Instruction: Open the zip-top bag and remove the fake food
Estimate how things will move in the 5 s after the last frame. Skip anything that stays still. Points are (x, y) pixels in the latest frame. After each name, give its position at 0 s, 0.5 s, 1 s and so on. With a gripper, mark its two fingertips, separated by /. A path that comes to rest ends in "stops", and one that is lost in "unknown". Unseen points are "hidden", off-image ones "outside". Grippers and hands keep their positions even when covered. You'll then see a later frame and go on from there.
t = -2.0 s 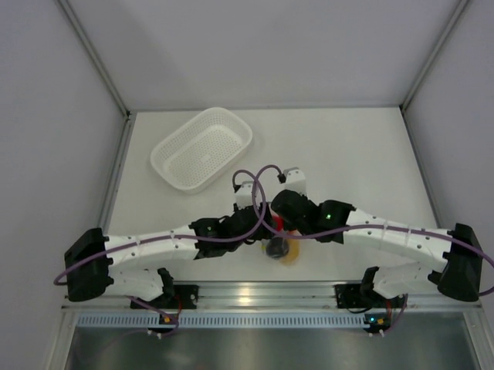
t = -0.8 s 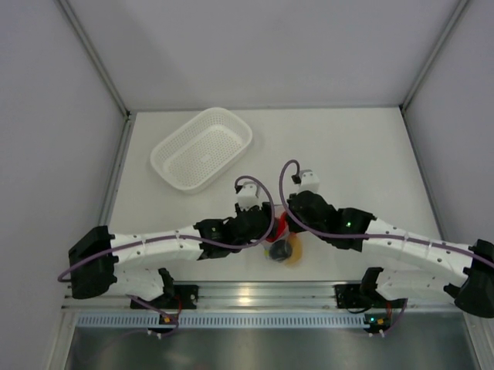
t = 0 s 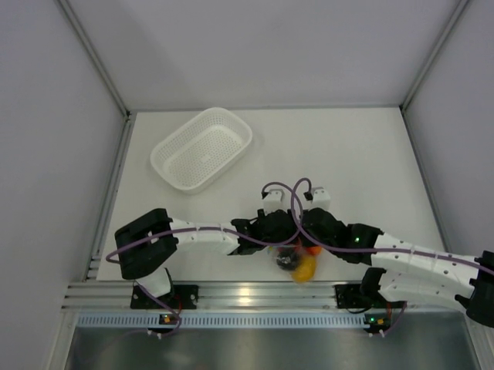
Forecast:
clear zip-top bag: (297, 253) (299, 254) (302, 251) (294, 247) (290, 240) (283, 237) (279, 235) (276, 228) (280, 225) (285, 224) (294, 229)
red fake pomegranate: (289, 235) (292, 236) (288, 242) (267, 221) (208, 180) (187, 168) (188, 169) (188, 175) stops
dark round fake fruit: (288, 259) (290, 260) (297, 262) (293, 246) (289, 243) (281, 241) (277, 239) (274, 231) (276, 228) (279, 227) hidden
orange-red fake fruit: (311, 245) (313, 247) (313, 243) (309, 238) (304, 233) (293, 226) (287, 222) (283, 212) (284, 210) (286, 208) hidden
yellow fake fruit: (304, 267) (307, 268) (314, 265) (312, 262) (307, 256) (300, 251) (296, 248) (292, 242) (292, 238) (293, 235) (303, 239)
robot's left gripper: (280, 232)/(299, 232) (282, 236)/(302, 238) (281, 233)/(300, 235) (270, 211)/(290, 212) (188, 167)/(207, 157) (178, 168)/(194, 158) (178, 154)/(200, 144) (233, 179)/(247, 180) (269, 221)/(272, 222) (272, 223)/(276, 224) (272, 224)/(285, 226)
robot's right gripper: (298, 231)/(298, 231) (303, 232)/(303, 232) (301, 227)/(301, 227) (296, 225)/(296, 225) (294, 220)/(294, 220) (284, 217)/(284, 216) (281, 216)/(281, 216) (284, 210)/(284, 210) (289, 207)/(289, 207) (290, 207)/(290, 207) (291, 214)/(291, 214)

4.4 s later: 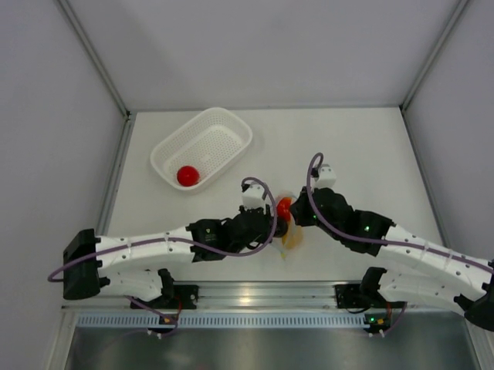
clear zip-top bag: (284, 224) (293, 228) (301, 233) (308, 236) (299, 235) (296, 235) (304, 238) (314, 235) (306, 235) (289, 238) (273, 242)
orange-red fake fruit: (286, 208) hidden hidden hidden (297, 215) (295, 216) (309, 221) (325, 217) (317, 219) (295, 221) (274, 224)
yellow fake fruit: (292, 234) (301, 239) (311, 243) (319, 247) (310, 245) (306, 244) (314, 249) (324, 250) (315, 250) (298, 252) (282, 255)
robot's left gripper: (272, 223)/(275, 224) (271, 223)/(284, 225) (273, 233)/(295, 237) (278, 238)/(300, 241) (273, 235)/(291, 236) (263, 237)/(281, 239) (280, 233)/(299, 235) (289, 231)/(311, 234) (291, 230)/(293, 230) (261, 221)/(261, 221) (258, 226)/(259, 226)
robot's right gripper: (290, 207)/(290, 207) (291, 213)/(291, 213) (296, 216)/(296, 216) (298, 221)/(298, 221) (285, 222)/(285, 222) (277, 223)/(277, 223) (298, 223)/(298, 223) (313, 232)/(313, 232) (304, 230)/(304, 230) (268, 227)/(268, 227) (259, 232)/(259, 232)

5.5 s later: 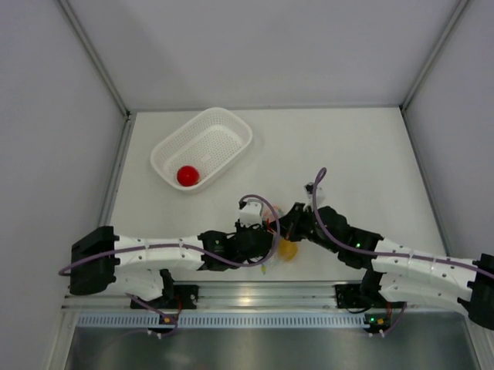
clear zip-top bag: (276, 239) (281, 241) (291, 241) (296, 239) (297, 239) (294, 237) (294, 237) (296, 236) (294, 235) (290, 234) (289, 234)
dark round fake fruit: hidden hidden hidden hidden hidden hidden hidden (206, 155) (215, 159) (217, 163) hidden
orange-red fake fruit: (273, 219) (282, 223) (292, 226) (295, 220) (294, 218) (295, 217) (299, 218) (301, 218) (297, 218) stops
yellow fake fruit: (286, 247) (292, 253) (302, 251) (306, 250) (309, 246) (308, 245) (311, 246) (312, 247) (309, 245) (302, 242) (304, 246)
robot's left gripper: (258, 238)/(268, 240) (258, 238)/(276, 241) (271, 237)/(289, 241) (272, 243)/(290, 247) (277, 242)/(295, 248) (248, 214)/(267, 215) (206, 168)/(224, 163) (198, 157)/(214, 150) (196, 154)/(218, 145) (193, 158)/(211, 142) (223, 174)/(245, 169)
robot's right gripper: (270, 224)/(270, 224) (273, 228)/(274, 228) (285, 226)/(286, 227) (291, 232)/(291, 232) (287, 226)/(287, 226) (292, 222)/(292, 222) (295, 223)/(295, 223) (298, 222)/(298, 222) (296, 222)/(296, 222) (294, 219)/(295, 219) (292, 221)/(292, 221)

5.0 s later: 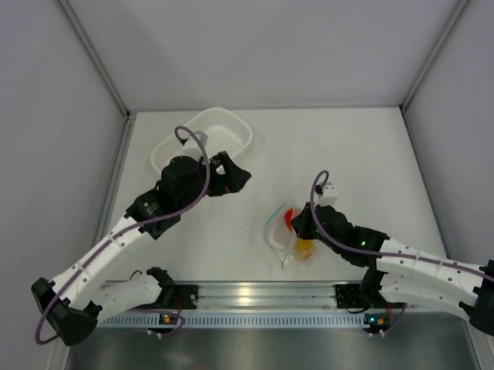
clear zip-top bag: (289, 234) (270, 229) (268, 224) (283, 227) (279, 229) (263, 226) (258, 230) (267, 233) stops
orange-red fake fruit: (294, 219) (267, 211) (265, 208) (283, 211) (284, 217) (265, 214) (254, 214) hidden hidden hidden hidden
yellow fake fruit: (304, 246) (278, 240) (275, 236) (289, 241) (281, 243) (261, 240) (252, 243) stops
robot's left gripper: (226, 178)/(249, 174) (260, 223)/(278, 227) (255, 226)/(259, 226) (264, 228)/(264, 228) (249, 216)/(249, 216) (217, 200)/(217, 200) (247, 215)/(248, 215) (255, 218)/(267, 218) (255, 210)/(271, 210) (254, 215)/(277, 214) (257, 216)/(277, 215)
robot's right gripper: (291, 220)/(291, 220) (267, 215)/(267, 215) (260, 212)/(260, 212) (284, 220)/(284, 220) (291, 220)/(292, 220) (262, 222)/(262, 222) (262, 221)/(262, 221) (283, 229)/(283, 229) (281, 232)/(281, 232) stops

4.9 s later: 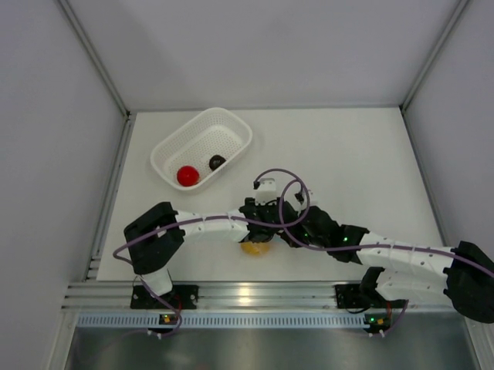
orange-red fake fruit: hidden hidden (255, 199) (230, 175) (205, 150) (198, 154) hidden hidden hidden (199, 157) (199, 157)
yellow fake fruit: (255, 245) (255, 243) (255, 241) (255, 241) (255, 240) (255, 240) (255, 237) (257, 238) (260, 239) (263, 240) (277, 239)
robot's left gripper: (257, 217)/(276, 216) (261, 208)/(282, 207) (240, 187)/(261, 186) (199, 155)/(219, 148) (192, 149)/(210, 142) (192, 147)/(215, 137) (214, 153)/(238, 152) (261, 221)/(276, 227) (262, 212)/(269, 213) (263, 222)/(273, 224) (257, 233)/(272, 237)
robot's right gripper: (282, 235)/(282, 235) (280, 222)/(280, 222) (281, 219)/(281, 219) (280, 217)/(281, 217) (280, 218)/(280, 218) (280, 218)/(280, 218) (276, 214)/(276, 214) (276, 212)/(276, 212) (272, 214)/(273, 214) (274, 212)/(274, 212) (275, 216)/(275, 216)

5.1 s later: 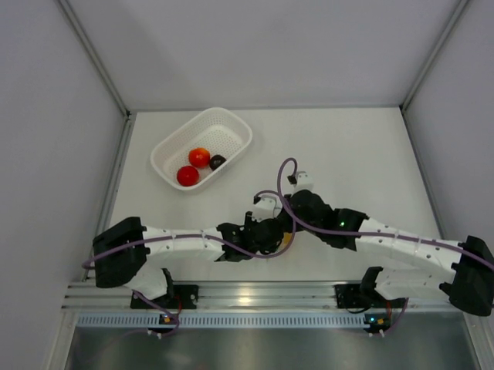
clear zip-top bag: (277, 230) (283, 233) (291, 234) (299, 234) (294, 229) (286, 222) (284, 216) (294, 216) (293, 217) (291, 218) (290, 220)
yellow fake fruit: (281, 238) (287, 241) (291, 242) hidden hidden hidden (283, 206) (294, 207) (293, 209) (292, 213) (292, 218)
robot's left gripper: (259, 234)/(274, 238) (266, 235)/(283, 237) (279, 235)/(301, 238) (284, 238)/(302, 241) (283, 236)/(301, 240) (276, 225)/(295, 228) (277, 209)/(296, 210) (286, 212)/(305, 213) (288, 214)/(306, 213) (284, 214)/(300, 214) (285, 217)/(305, 218)
robot's right gripper: (277, 219)/(277, 219) (284, 221)/(284, 221) (300, 225)/(300, 225) (304, 230)/(304, 230) (300, 220)/(300, 220) (294, 216)/(294, 216) (289, 217)/(290, 217) (294, 220)/(295, 220) (295, 221)/(295, 221) (292, 213)/(292, 213) (294, 219)/(294, 219)

